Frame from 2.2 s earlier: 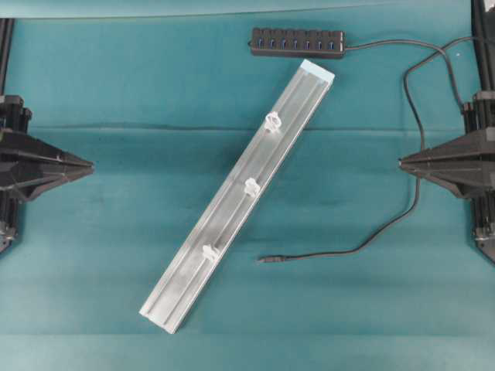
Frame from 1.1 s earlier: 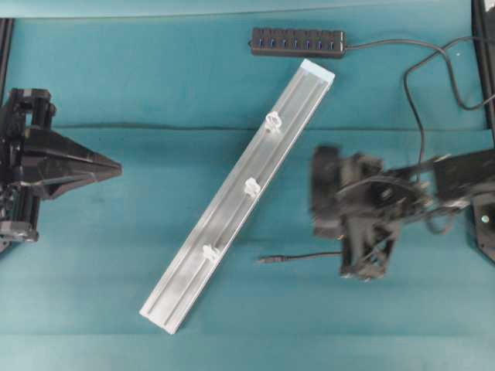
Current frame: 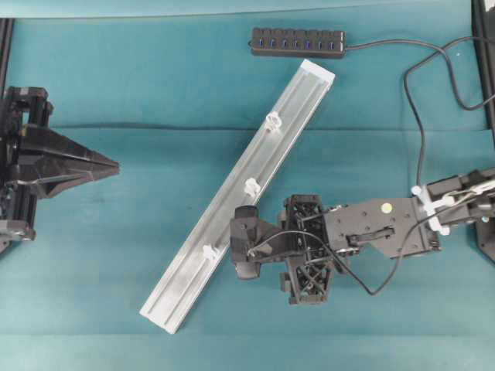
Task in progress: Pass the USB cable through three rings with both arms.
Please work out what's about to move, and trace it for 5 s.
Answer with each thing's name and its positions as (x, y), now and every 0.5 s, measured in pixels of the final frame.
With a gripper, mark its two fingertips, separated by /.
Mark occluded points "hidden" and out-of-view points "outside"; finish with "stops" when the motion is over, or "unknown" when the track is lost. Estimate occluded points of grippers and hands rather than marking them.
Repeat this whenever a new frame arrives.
black USB cable: (422, 141) (422, 141) (423, 140) (425, 122) (434, 96) (440, 80) (438, 74) (438, 72) (439, 70) (441, 68) (444, 65)
robot's left gripper: (112, 165)/(112, 165) (111, 165)/(111, 165) (111, 165)/(111, 165) (112, 166)/(112, 166) (112, 167)/(112, 167) (112, 167)/(112, 167) (112, 162)/(111, 169) (110, 160)/(109, 170) (111, 163)/(110, 173) (110, 169)/(109, 179) (115, 172)/(114, 182)
robot's right gripper: (284, 281)/(282, 240) (293, 275)/(292, 245) (295, 263)/(295, 257) (291, 237)/(291, 231) (319, 137)/(319, 130) (347, 72)/(347, 65) (348, 62)/(345, 55) (325, 69)/(322, 63) (318, 83)/(314, 78) (307, 92)/(303, 87) (309, 88)/(305, 83)

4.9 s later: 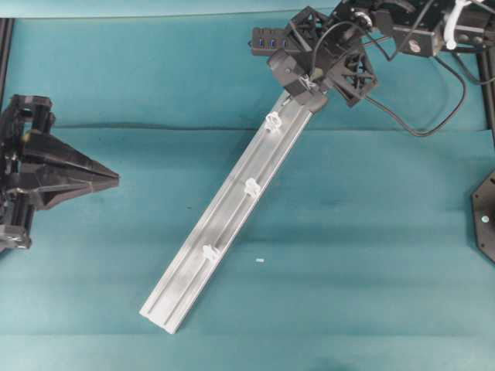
black USB cable: (444, 65) (444, 67) (445, 70) (443, 75) stops
robot's left gripper: (114, 171)/(113, 181) (115, 171)/(114, 181) (123, 164)/(122, 173) (159, 151)/(159, 160) (192, 126)/(197, 155) (226, 109)/(240, 150) (250, 119)/(265, 157) (254, 113)/(270, 149) (256, 114)/(270, 145) (264, 121)/(269, 131) (266, 123)/(268, 129)
robot's right gripper: (311, 86)/(307, 81) (306, 95)/(302, 90) (295, 108)/(291, 103) (285, 112)/(281, 107) (282, 117)/(279, 112) (282, 118)/(278, 113) (282, 119)/(278, 114) stops

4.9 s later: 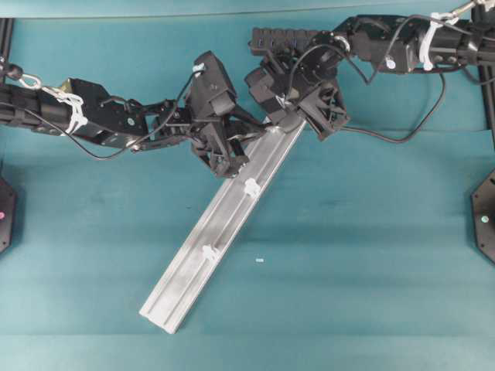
black USB cable: (443, 77) (443, 77) (440, 79) (425, 81) (409, 81) (408, 80) (412, 80) (418, 79) (421, 78) (418, 80) (408, 83)
robot's left gripper: (266, 123)/(268, 129) (266, 123)/(268, 128) (261, 130)/(263, 134) (250, 141)/(252, 145) (250, 150)/(252, 154) (250, 150)/(252, 154) (238, 146)/(251, 174) (207, 145)/(222, 184) (161, 140)/(175, 181) (149, 135)/(161, 177) (124, 137)/(136, 178)
robot's right gripper: (282, 122)/(278, 117) (287, 130)/(277, 113) (296, 136)/(280, 96) (288, 136)/(273, 95) (272, 150)/(256, 110) (264, 142)/(260, 134) (265, 139)/(261, 131) (276, 143)/(271, 138) (282, 149)/(277, 144) (284, 155)/(279, 150) (280, 164)/(275, 159)

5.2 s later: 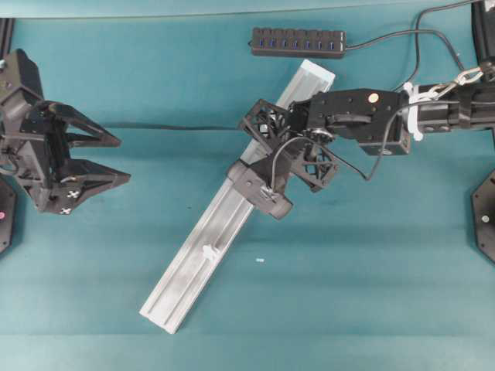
black USB cable: (402, 84) (394, 78) (383, 69) (382, 70) (382, 70) (382, 70) (382, 70) (381, 70) (379, 67) (373, 66) (363, 65)
robot's left gripper: (120, 136)/(131, 177) (119, 139)/(128, 181) (139, 153)/(144, 196) (193, 165)/(202, 207) (223, 177)/(235, 215) (230, 174)/(244, 210) (236, 177)/(248, 212) (240, 185)/(246, 202) (241, 191)/(243, 197) (235, 195)/(237, 200) (219, 207)/(220, 211)
robot's right gripper: (275, 166)/(270, 162) (269, 178)/(264, 173) (257, 186)/(253, 180) (257, 183)/(253, 178) (258, 182)/(254, 177) (258, 182)/(253, 177) (258, 182)/(253, 177) (258, 183)/(253, 178) (260, 185)/(255, 180) (269, 201)/(248, 164) (266, 200)/(248, 159)

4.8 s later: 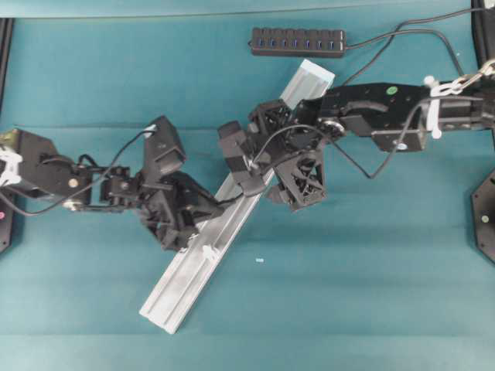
black USB cable: (367, 65) (357, 64) (354, 64) (351, 64) (347, 64) (343, 64) (338, 62) (333, 60) (328, 59) (321, 61) (317, 64)
robot's left gripper: (222, 206)/(224, 210) (217, 207)/(218, 211) (216, 208)/(217, 212) (215, 208)/(216, 212) (201, 192)/(213, 230) (152, 194)/(157, 232) (97, 181)/(97, 221) (86, 174)/(82, 216) (91, 184)/(81, 235) (108, 193)/(98, 243) (126, 214)/(120, 259)
robot's right gripper: (269, 198)/(251, 157) (247, 203)/(230, 162) (241, 210)/(229, 184) (235, 202)/(232, 196) (229, 196)/(226, 191) (235, 199)/(232, 194) (238, 209)/(234, 205) (238, 224)/(233, 220) (227, 229)/(223, 225) (225, 237)/(220, 233) (220, 246)/(215, 242)

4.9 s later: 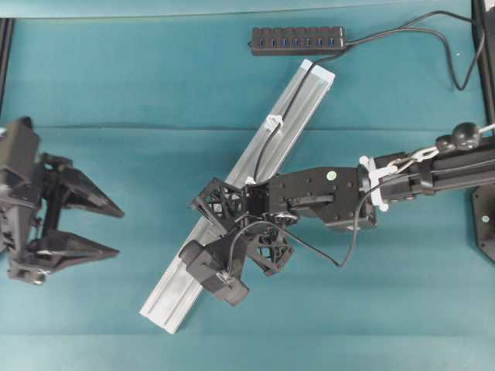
robot's left gripper: (123, 210)/(116, 256) (136, 224)/(135, 265) (167, 234)/(168, 274) (192, 245)/(198, 282) (195, 249)/(203, 284) (205, 262)/(207, 272) (205, 262)/(207, 272) (202, 263)/(204, 271) (201, 262)/(203, 269) (196, 261)/(198, 267) (196, 262)/(197, 267)
robot's right gripper: (220, 246)/(215, 242) (214, 248)/(210, 243) (214, 248)/(210, 244) (214, 248)/(210, 244) (214, 248)/(209, 243) (215, 248)/(210, 244) (215, 248)/(210, 244) (213, 248)/(209, 243) (213, 248)/(209, 243) (212, 246)/(208, 242) (230, 260)/(200, 222)

